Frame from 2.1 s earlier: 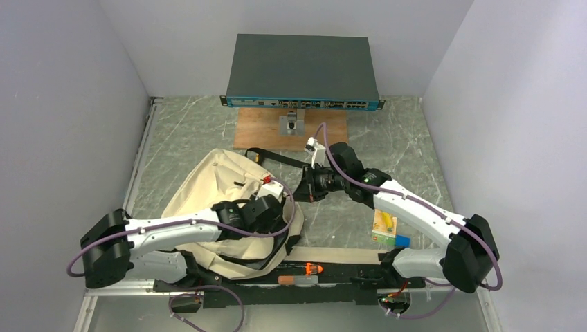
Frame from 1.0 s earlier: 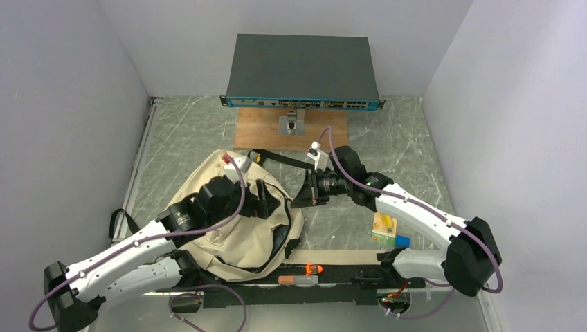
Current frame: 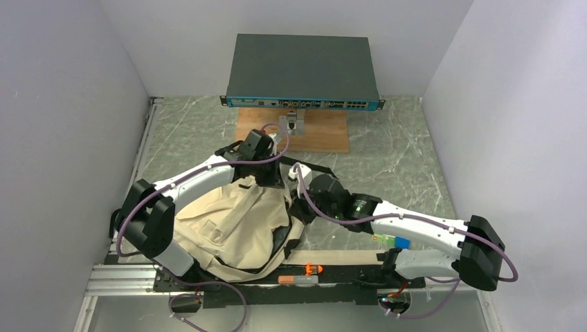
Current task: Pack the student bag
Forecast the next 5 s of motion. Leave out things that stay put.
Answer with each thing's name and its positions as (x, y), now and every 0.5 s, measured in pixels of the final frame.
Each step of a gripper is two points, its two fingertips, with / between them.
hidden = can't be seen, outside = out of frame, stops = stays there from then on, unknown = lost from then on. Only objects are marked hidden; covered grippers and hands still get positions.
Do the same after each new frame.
robot's left gripper: (283, 185)/(283, 185) (275, 172)/(275, 172) (273, 175)/(273, 175) (267, 176)/(278, 178) (274, 188)/(289, 207) (278, 196)/(286, 208) (279, 196)/(279, 196) (275, 176)/(275, 176) (275, 181)/(275, 181) (275, 182)/(275, 182) (277, 188)/(277, 188)
robot's right gripper: (288, 212)/(288, 212) (285, 253)/(285, 253) (290, 210)/(300, 203) (276, 202)/(292, 192) (288, 208)/(302, 198) (287, 215)/(297, 209) (287, 210)/(295, 204) (286, 207)/(286, 207) (284, 202)/(298, 197) (285, 189)/(291, 188) (289, 187)/(294, 185)

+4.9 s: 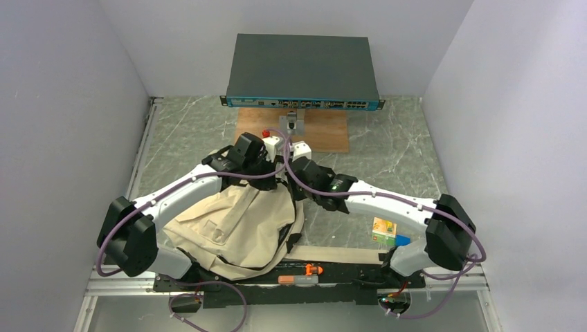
beige backpack: (235, 218) (235, 217) (235, 216) (234, 215) (233, 214) (233, 214) (233, 214) (242, 206) (252, 207) stops
robot's left gripper: (276, 187)/(276, 187) (283, 196)/(283, 196) (277, 205)/(277, 205) (282, 205)/(282, 205) (289, 220)/(289, 220) (279, 237)/(279, 237) (280, 235)/(280, 235) (283, 240)/(283, 240) (271, 244)/(271, 244) (276, 245)/(276, 245) (263, 256)/(263, 256)
robot's right gripper: (289, 188)/(292, 187) (286, 186)/(295, 183) (278, 172)/(291, 171) (274, 188)/(280, 186) (275, 184)/(275, 183) (273, 179)/(276, 177) (281, 202)/(297, 200) (304, 182)/(304, 182) (292, 195)/(311, 194) (304, 205)/(304, 205) (309, 206)/(309, 206)

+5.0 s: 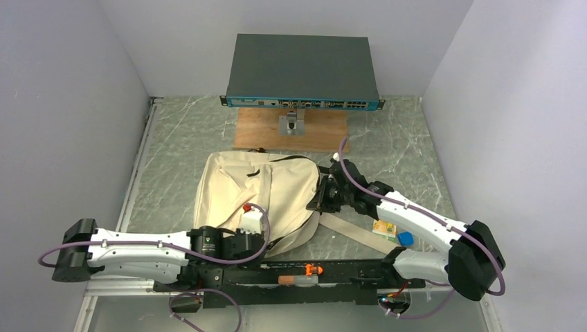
robot's left gripper: (262, 256)/(262, 256) (246, 247)/(265, 255) (220, 180)/(244, 176) (225, 175)/(246, 173) (245, 172)/(261, 174) (254, 171)/(263, 172) (261, 170)/(268, 171) (265, 171)/(270, 172) (269, 179)/(269, 179) (273, 190)/(273, 190) (269, 222)/(269, 222)
robot's right gripper: (309, 206)/(310, 206) (306, 206)/(321, 205) (276, 178)/(293, 177) (264, 172)/(267, 172) (272, 174)/(273, 174) stops

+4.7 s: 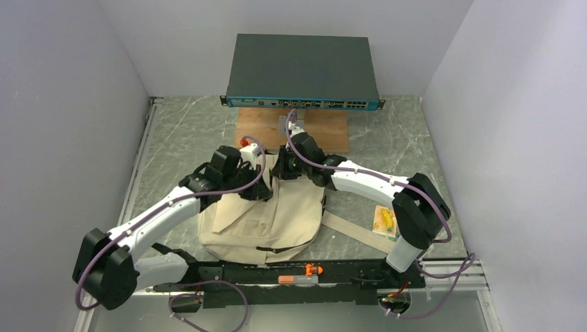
robot's left gripper: (272, 195)/(272, 195) (267, 228)/(267, 228) (263, 238)/(263, 238) (265, 236)/(265, 236) (266, 237)/(266, 237) (247, 217)/(269, 223) (258, 199)/(277, 204) (266, 199)/(275, 202) (260, 198)/(260, 198) stops
robot's right gripper: (273, 173)/(273, 173) (273, 174)/(273, 174) (271, 175)/(271, 175) (269, 191)/(287, 186) (266, 194)/(281, 192) (280, 199)/(281, 199) (285, 200)/(285, 200) (286, 201)/(286, 201) (291, 226)/(303, 213) (292, 285)/(298, 268) (287, 285)/(291, 271)

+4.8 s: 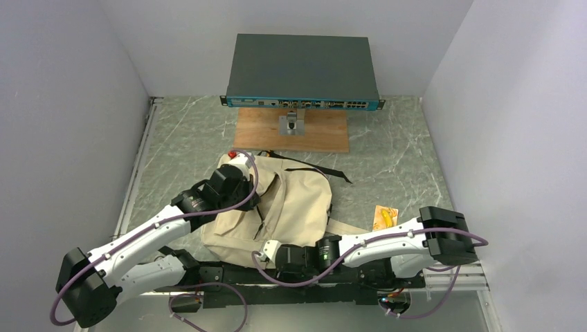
small bright orange item: hidden hidden hidden hidden (314, 270) hidden hidden hidden hidden (274, 202) (264, 212)
robot's right gripper: (292, 287)/(297, 271) (286, 285)/(289, 272) (283, 275)/(284, 274) (285, 197)/(287, 196) (275, 183)/(277, 184) (269, 197)/(290, 198) (307, 287)/(320, 265) (309, 277)/(318, 261) (309, 271)/(313, 265) (277, 204)/(283, 202) (265, 189)/(285, 186)

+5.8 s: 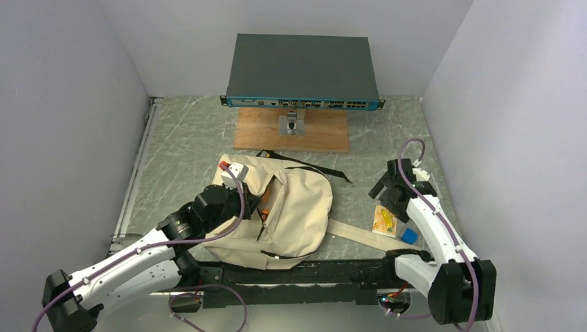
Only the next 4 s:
yellow and green crayon box: (385, 223) (379, 215) (364, 198) (349, 197) (305, 200) (275, 202) (272, 199) (269, 198) (265, 199)
robot's right gripper: (376, 198)/(397, 215) (374, 208)/(394, 224) (354, 187)/(373, 199) (363, 192)/(372, 198) (347, 185)/(348, 185) (285, 208)/(286, 207) (279, 204)/(280, 203) (273, 192)/(275, 192) (280, 190)/(289, 190)

